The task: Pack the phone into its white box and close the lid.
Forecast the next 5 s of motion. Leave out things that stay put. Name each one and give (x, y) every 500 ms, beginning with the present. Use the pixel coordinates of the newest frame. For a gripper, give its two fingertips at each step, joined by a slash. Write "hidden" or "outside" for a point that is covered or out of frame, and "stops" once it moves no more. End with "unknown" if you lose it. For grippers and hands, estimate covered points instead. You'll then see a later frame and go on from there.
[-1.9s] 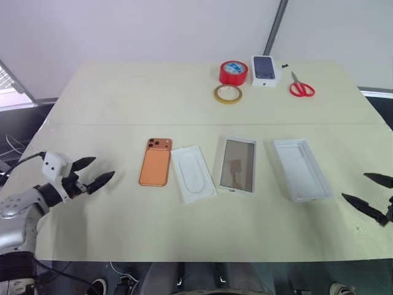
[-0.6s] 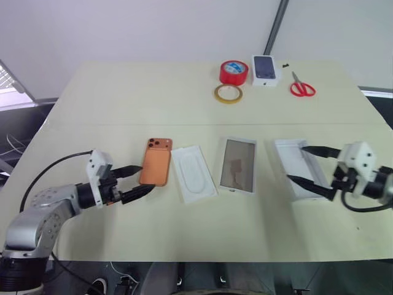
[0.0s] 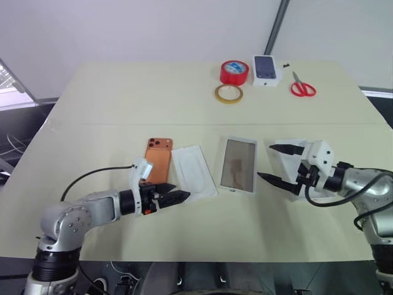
white insert tray: (194, 173) (196, 173) (200, 173) (196, 155) (198, 141) (208, 146) (215, 159) (218, 165) stops
white box base with brown interior: (238, 166) (238, 166) (238, 166) (238, 166) (230, 166) (221, 168) stops
left gripper: (176, 186)/(191, 194) (192, 184)/(199, 184) (189, 188)/(191, 187) (185, 171)/(188, 170) (187, 158)/(189, 156) (195, 161)/(197, 159) (202, 172)/(204, 171) (206, 165)/(209, 163) (172, 152)/(184, 160) (162, 148)/(177, 158) (163, 147)/(177, 157)
right gripper: (268, 146)/(257, 173) (268, 143)/(255, 168) (268, 141)/(255, 168) (242, 169)/(237, 184) (219, 186)/(218, 192) (213, 183)/(212, 206) (252, 167)/(245, 192) (241, 143)/(231, 164) (214, 158)/(211, 163) (213, 168)/(213, 169) (218, 169)/(217, 170)

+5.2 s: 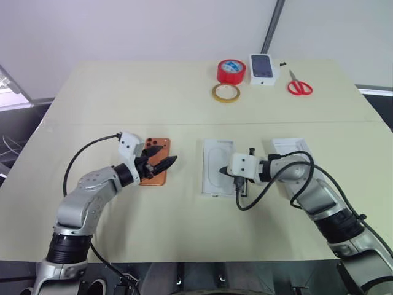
orange phone: (156, 162) (156, 162) (154, 162) (153, 161) (154, 158) (152, 160) (154, 159) (156, 157) (160, 155) (163, 154) (167, 154)
left gripper: (163, 147)/(177, 157) (162, 147)/(176, 156) (153, 152)/(162, 155) (148, 157)/(153, 154) (157, 158)/(164, 155) (156, 161)/(162, 159) (157, 165)/(160, 163) (160, 162)/(163, 160) (164, 162)/(167, 159) (167, 160)/(170, 158) (170, 161)/(173, 158)
right gripper: (220, 170)/(219, 171) (219, 164)/(218, 165) (195, 163)/(194, 164) (174, 161)/(174, 164) (169, 161)/(169, 163) (167, 161)/(167, 164) (171, 160)/(171, 166) (187, 151)/(184, 176) (204, 175)/(202, 194) (212, 185)/(211, 194) (217, 183)/(215, 193)

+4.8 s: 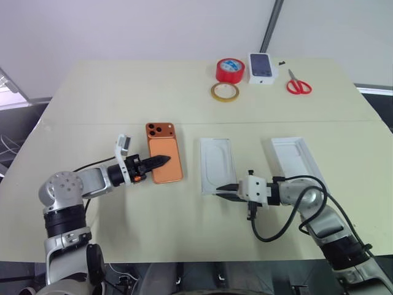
orange phone: (164, 153) (171, 155) (178, 156) (189, 163) (198, 166) (196, 168) (214, 168) (238, 170) (250, 172) stops
white insert tray: (218, 166) (210, 167) (201, 168) (195, 168) (198, 168) (197, 168) hidden hidden hidden hidden hidden
white box base with brown interior: (218, 167) (210, 168) (201, 169) (195, 169) (198, 169) (197, 170) (214, 169) (238, 171) (251, 173) stops
white box lid with orange phone picture: (297, 167) (297, 167) (297, 167) (297, 167) (297, 167) (297, 167) (304, 169) (306, 170) stops
left gripper: (168, 160)/(171, 157) (174, 162)/(178, 159) (181, 164)/(184, 161) (192, 168)/(195, 167) (194, 166)/(199, 164) (168, 155)/(173, 153) (193, 169)/(196, 169) (219, 173)/(222, 174) (230, 173)/(232, 174) (222, 167)/(224, 168) (196, 152)/(204, 171)
right gripper: (216, 189)/(215, 194) (219, 176)/(216, 191) (222, 163)/(217, 187) (230, 151)/(222, 179) (227, 152)/(220, 179) (225, 157)/(220, 170) (232, 160)/(231, 165) (254, 169)/(254, 170) (268, 174)/(268, 176) (274, 173)/(274, 175) (298, 155)/(280, 168)

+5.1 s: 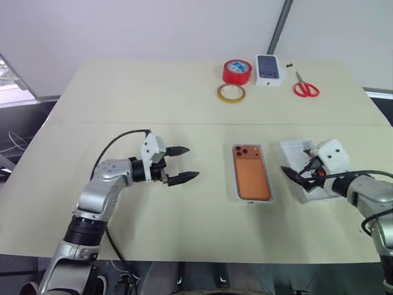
white box lid with orange phone picture: (309, 170) (308, 169) (308, 169) (305, 167) (286, 150) (251, 112) (214, 152) (221, 163) (229, 165) (239, 168) (248, 170)
left gripper: (190, 149)/(200, 173) (187, 153)/(194, 183) (189, 159)/(197, 189) (191, 158)/(201, 187) (191, 155)/(201, 184) (192, 149)/(201, 178) (190, 146)/(202, 172) (203, 162)/(206, 169) (212, 165)/(214, 166) (218, 164)/(219, 165) (223, 163)/(224, 164)
right gripper: (303, 151)/(281, 166) (294, 165)/(275, 175) (289, 176)/(276, 181) (286, 176)/(282, 177) (274, 156)/(271, 156) (244, 114)/(242, 112) (212, 160)/(211, 159) (217, 164)/(216, 162) (236, 158)/(234, 157) (257, 153)/(255, 153) (278, 147)/(276, 148)

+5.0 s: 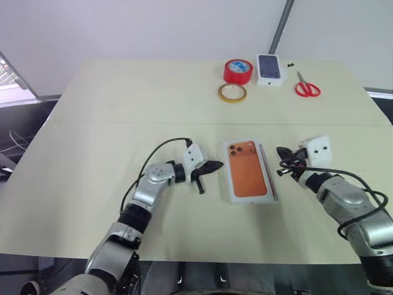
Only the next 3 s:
white box base with brown interior: (254, 173) (254, 174) (262, 173) (264, 175) (266, 175) hidden hidden
white box lid with orange phone picture: (248, 170) (252, 171) (261, 170) (265, 171) (266, 172) (260, 174) (260, 174)
left gripper: (223, 163)/(224, 164) (229, 167)/(230, 168) (238, 165)/(239, 166) (244, 162)/(245, 163) (249, 148)/(251, 149) (254, 167)/(255, 168) (203, 137)/(216, 157)
right gripper: (278, 147)/(276, 148) (268, 155)/(266, 157) (276, 152)/(274, 154) (274, 159)/(272, 160) (285, 138)/(282, 139) (257, 175)/(255, 176) (268, 151)/(249, 168)

